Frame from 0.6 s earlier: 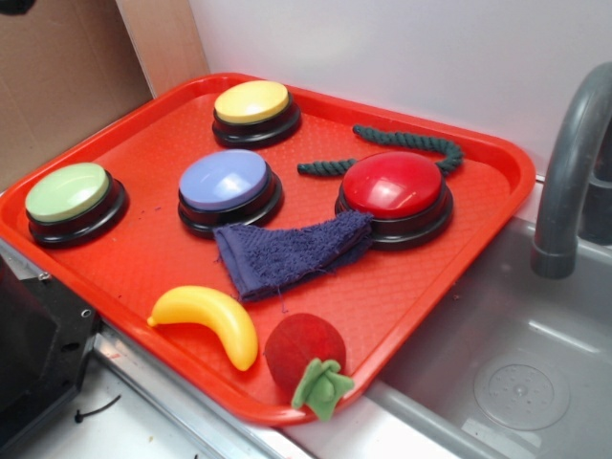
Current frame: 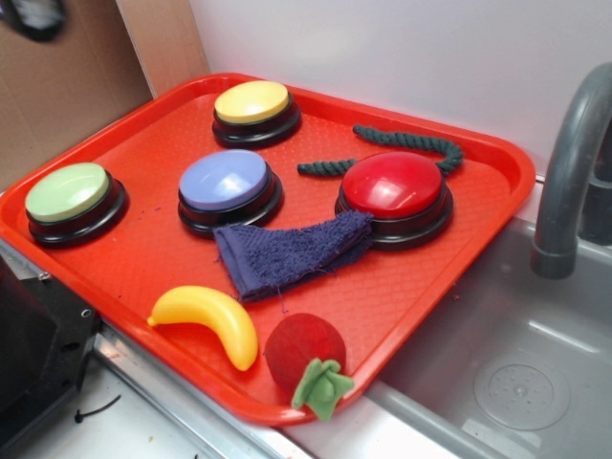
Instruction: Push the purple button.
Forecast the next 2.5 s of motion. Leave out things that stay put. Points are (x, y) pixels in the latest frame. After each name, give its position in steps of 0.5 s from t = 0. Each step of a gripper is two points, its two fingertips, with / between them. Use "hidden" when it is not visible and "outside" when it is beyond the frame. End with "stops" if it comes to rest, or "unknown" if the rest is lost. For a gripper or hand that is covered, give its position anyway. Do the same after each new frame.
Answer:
robot's right gripper: (40, 31)/(77, 47) (214, 109)/(243, 132) (246, 151)/(273, 183) (244, 157)/(272, 190) (218, 147)/(247, 182) (193, 119)/(225, 153)

